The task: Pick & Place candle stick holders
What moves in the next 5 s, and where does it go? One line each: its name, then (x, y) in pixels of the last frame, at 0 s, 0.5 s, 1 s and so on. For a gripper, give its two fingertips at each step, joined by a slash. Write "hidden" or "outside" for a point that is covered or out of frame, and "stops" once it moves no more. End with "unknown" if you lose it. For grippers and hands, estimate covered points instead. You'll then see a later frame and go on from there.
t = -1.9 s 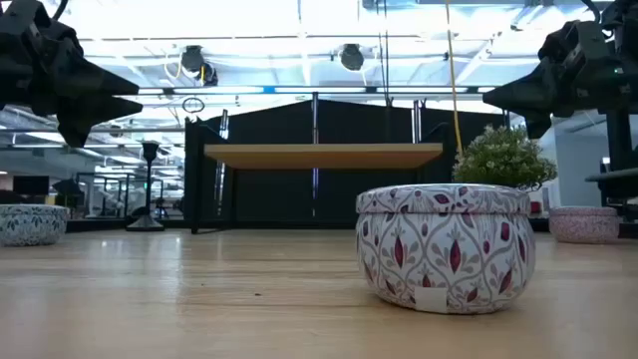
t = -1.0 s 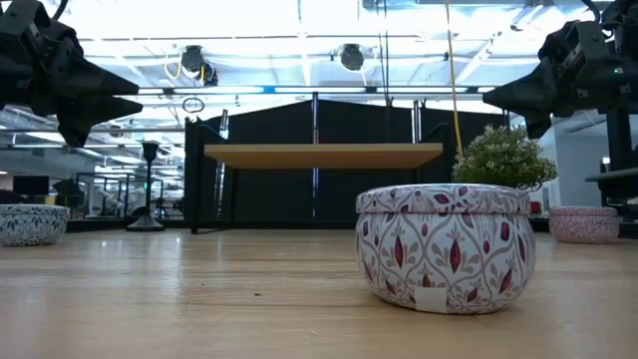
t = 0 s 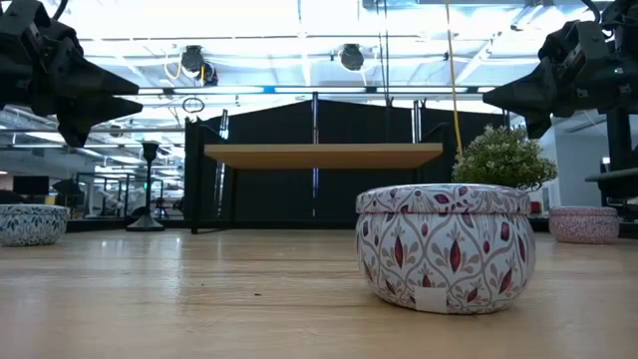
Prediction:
robot's left gripper: (144, 106)/(139, 89) (144, 106)/(139, 89) (145, 106)/(140, 90) (150, 52)/(146, 27) (127, 85)/(141, 69) (25, 127)/(50, 127) (14, 135)/(58, 139) outside/(46, 169) (12, 156)/(71, 168) (29, 162)/(90, 169) outside/(63, 197)

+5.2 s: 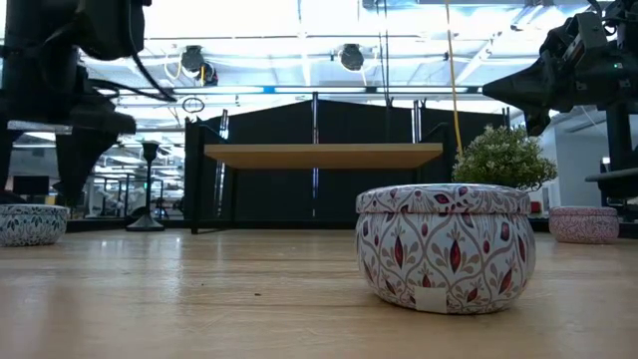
blue floral patterned candle tin: (30, 225) (27, 225) (27, 225) (28, 225) (29, 225) (47, 208) (145, 128) (241, 67) (264, 100) (254, 136) (254, 142)
robot's left gripper: outside/(60, 204) outside/(55, 248) outside/(59, 249) outside/(60, 249) outside/(53, 248) (24, 238)/(78, 237) (156, 151)/(198, 131) (242, 67)/(267, 54) (255, 118)/(279, 115) (247, 149)/(271, 149) (244, 157)/(268, 158)

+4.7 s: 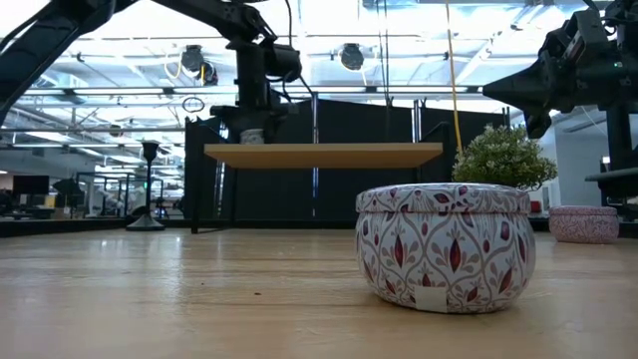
robot's left gripper: (245, 152)/(270, 153) (243, 157)/(269, 158) (240, 157)/(268, 157) (232, 121)/(263, 114) (253, 58)/(279, 30) (277, 6)/outside (322, 12)/outside (344, 62)/outside (366, 128)/(531, 10) (349, 183)/(513, 97) (342, 202)/(499, 127)

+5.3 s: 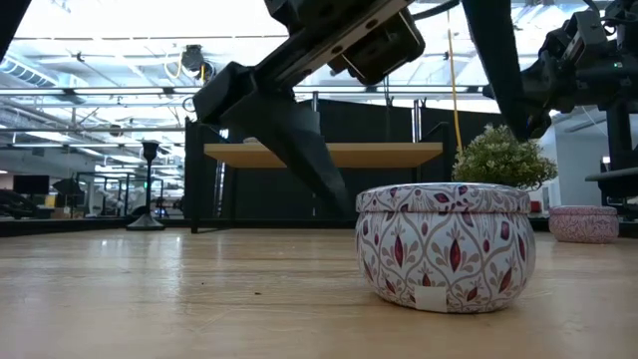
white candle tin with purple leaf pattern: (446, 248) (436, 247) (427, 246) (415, 246) (376, 242) (323, 229) (288, 195) (275, 113) (242, 75) (244, 110) (251, 134)
robot's left gripper: (348, 216)/(512, 138) (340, 285)/(531, 223) (362, 282)/(557, 217) (335, 287)/(515, 237) (274, 282)/(408, 270) (275, 277)/(363, 276) (250, 261)/(325, 263) (245, 139)/(289, 127) (232, 90)/(260, 88) (234, 118)/(256, 118) (242, 142)/(264, 145)

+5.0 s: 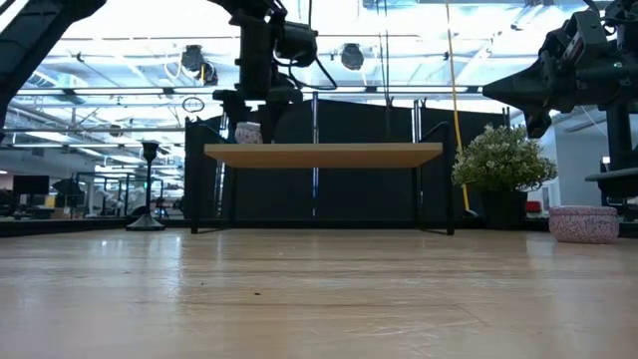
robot's left gripper: (242, 142)/(264, 145) (236, 143)/(260, 146) (235, 138)/(258, 141) (241, 72)/(266, 65) (236, 16)/outside outside (254, 7)/outside (208, 53)/(207, 11) (178, 69)/(174, 30) stops
robot's right gripper: (484, 93)/(484, 93) (484, 94)/(484, 94) (484, 94)/(484, 94) (484, 77)/(484, 77) (489, 45)/(489, 45) outside outside (497, 29)/(497, 29) (582, 107)/(582, 109) (596, 160)/(600, 160) (596, 203)/(608, 196)

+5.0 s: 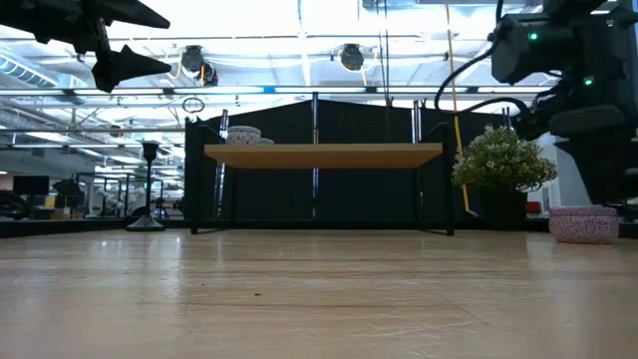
pink patterned candle tin: (584, 224) (584, 224) (584, 224) (584, 224) (583, 224) (562, 202) (503, 143) (410, 64) (379, 81) (347, 91) (335, 108)
robot's left gripper: (176, 69)/(173, 27) (175, 69)/(172, 26) (175, 70)/(172, 28) (175, 70)/(172, 28) (175, 70)/(172, 28) (175, 70)/(172, 28) (175, 69)/(172, 27) (177, 66)/(174, 23) (190, 61)/(188, 17) (207, 39)/outside (229, 40)/(243, 2)
robot's right gripper: (596, 203)/(608, 196) (557, 206)/(579, 202) (567, 228)/(588, 218) (581, 252)/(605, 244) (570, 241)/(594, 238) (574, 233)/(596, 236) (489, 145)/(502, 171) (392, 53)/(404, 82) (367, 85)/(380, 100) (339, 99)/(351, 107) (329, 118)/(339, 124)

